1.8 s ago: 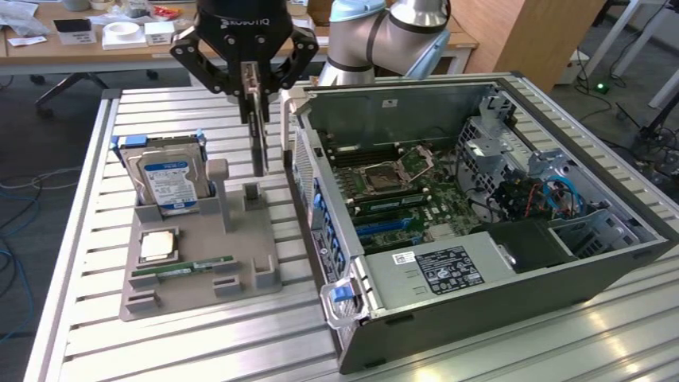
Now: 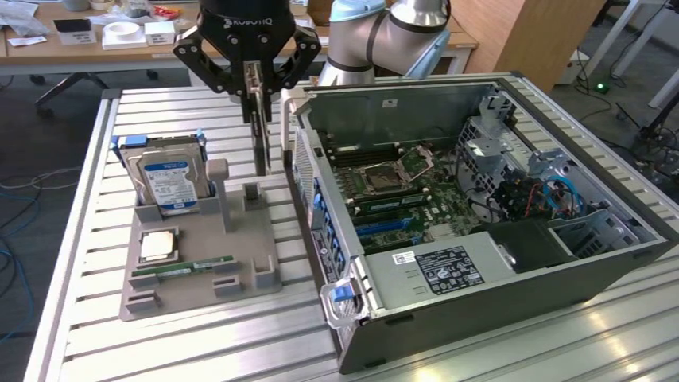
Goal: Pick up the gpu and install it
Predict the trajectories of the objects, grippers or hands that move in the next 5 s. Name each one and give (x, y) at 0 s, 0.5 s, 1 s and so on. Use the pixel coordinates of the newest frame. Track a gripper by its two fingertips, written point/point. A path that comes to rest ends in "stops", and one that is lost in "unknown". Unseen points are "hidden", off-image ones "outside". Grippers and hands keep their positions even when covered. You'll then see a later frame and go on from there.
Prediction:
graphics card: (258, 121) (264, 120) (270, 119) (275, 118) (282, 117) (290, 116) (296, 114) (303, 113) (309, 112) (315, 111) (320, 110)
black two-finger gripper: (248, 123)/(267, 122) (254, 122)/(273, 121) (259, 121)/(278, 120) (265, 120)/(283, 119) (271, 119)/(289, 118) (279, 118)/(297, 117) (285, 116)/(303, 115) (291, 115)/(310, 114) (298, 114)/(316, 112) (304, 113)/(322, 111) (309, 112)/(327, 111)

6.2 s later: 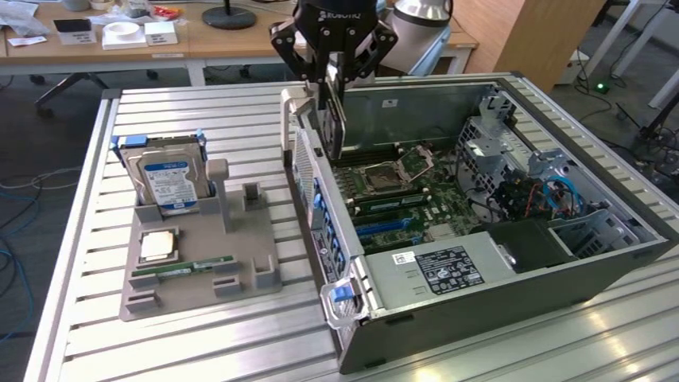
graphics card: (334, 107) (339, 107) (343, 106) (347, 105) (353, 104) (358, 103) (364, 101) (369, 101) (373, 100) (377, 99) (380, 99)
black two-finger gripper: (323, 109)/(341, 108) (327, 108)/(345, 107) (331, 107)/(349, 106) (335, 106)/(354, 105) (341, 105)/(359, 104) (347, 104)/(364, 103) (353, 103)/(370, 102) (358, 102)/(375, 101) (362, 101)/(379, 100) (366, 100)/(383, 99) (370, 100)/(387, 99)

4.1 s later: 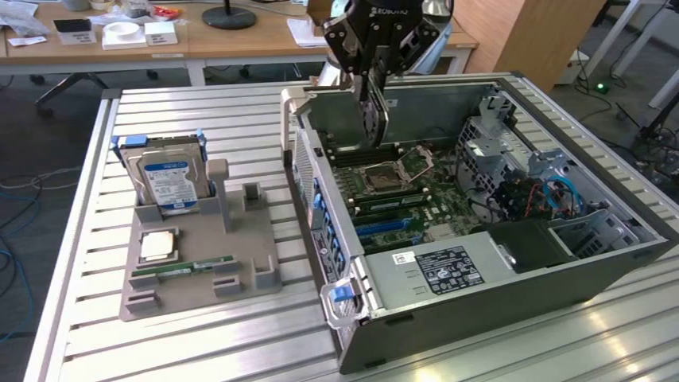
graphics card: (373, 100) (377, 99) (381, 98) (384, 98) (387, 97) (390, 96) (393, 96) (396, 95) (399, 95) (402, 94) (405, 94)
black two-finger gripper: (363, 101)/(380, 100) (367, 100)/(384, 99) (370, 99)/(387, 98) (373, 99)/(390, 98) (377, 98)/(394, 97) (380, 97)/(397, 96) (383, 97)/(400, 96) (386, 96)/(403, 95) (389, 96)/(406, 95) (393, 95)/(408, 94) (395, 95)/(411, 94)

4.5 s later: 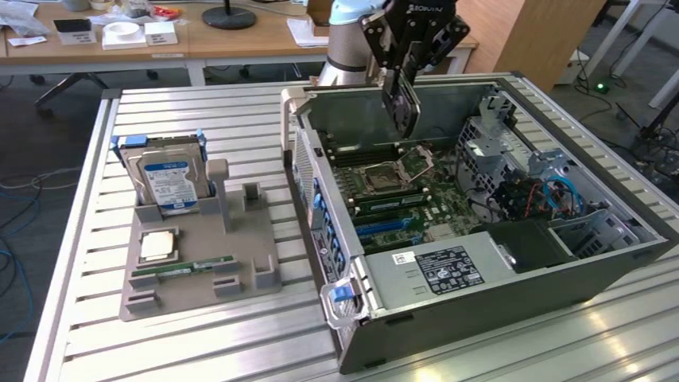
graphics card: (402, 94) (405, 94) (408, 93) (410, 93) (413, 92) (417, 92) (421, 91) (426, 90) (433, 90) (440, 88) (446, 87)
black two-finger gripper: (393, 95)/(408, 94) (395, 95)/(411, 94) (398, 94)/(414, 93) (401, 94)/(417, 93) (404, 93)/(420, 92) (408, 93)/(423, 92) (412, 92)/(428, 91) (417, 92)/(433, 90) (424, 91)/(439, 90) (431, 89)/(447, 88) (437, 88)/(452, 87)

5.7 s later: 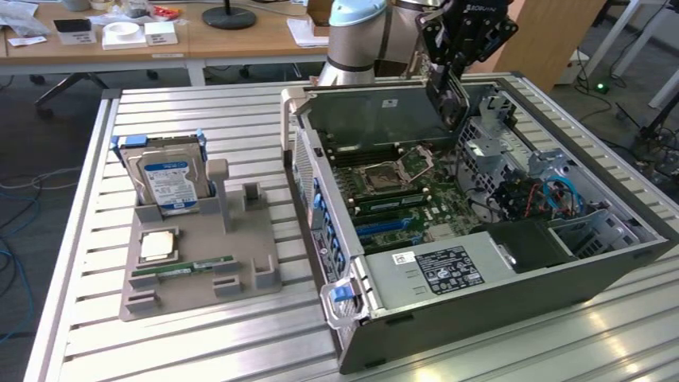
graphics card: (448, 87) (455, 86) (463, 85) (471, 84) (480, 84) (488, 83) (494, 84) (498, 86) (503, 90) stops
black two-finger gripper: (439, 88)/(454, 87) (447, 87)/(461, 86) (454, 86)/(469, 85) (463, 86)/(478, 85) (473, 85)/(488, 84) (482, 85)/(497, 84) (487, 87)/(502, 86) (492, 89)/(507, 88) (497, 93)/(512, 92) stops

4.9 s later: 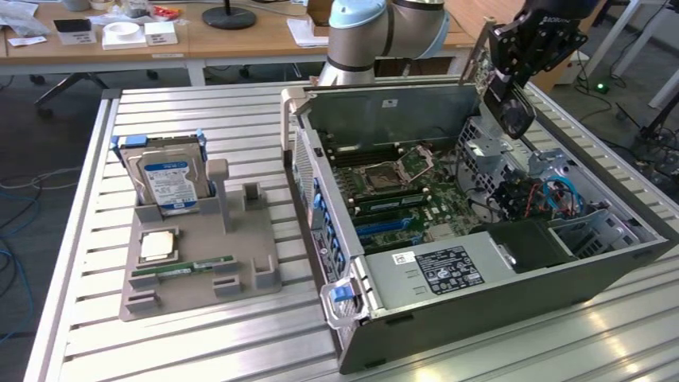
graphics card: (504, 90) (504, 90) (503, 90) (502, 90) (501, 90) (499, 90) (497, 90) (495, 90) stops

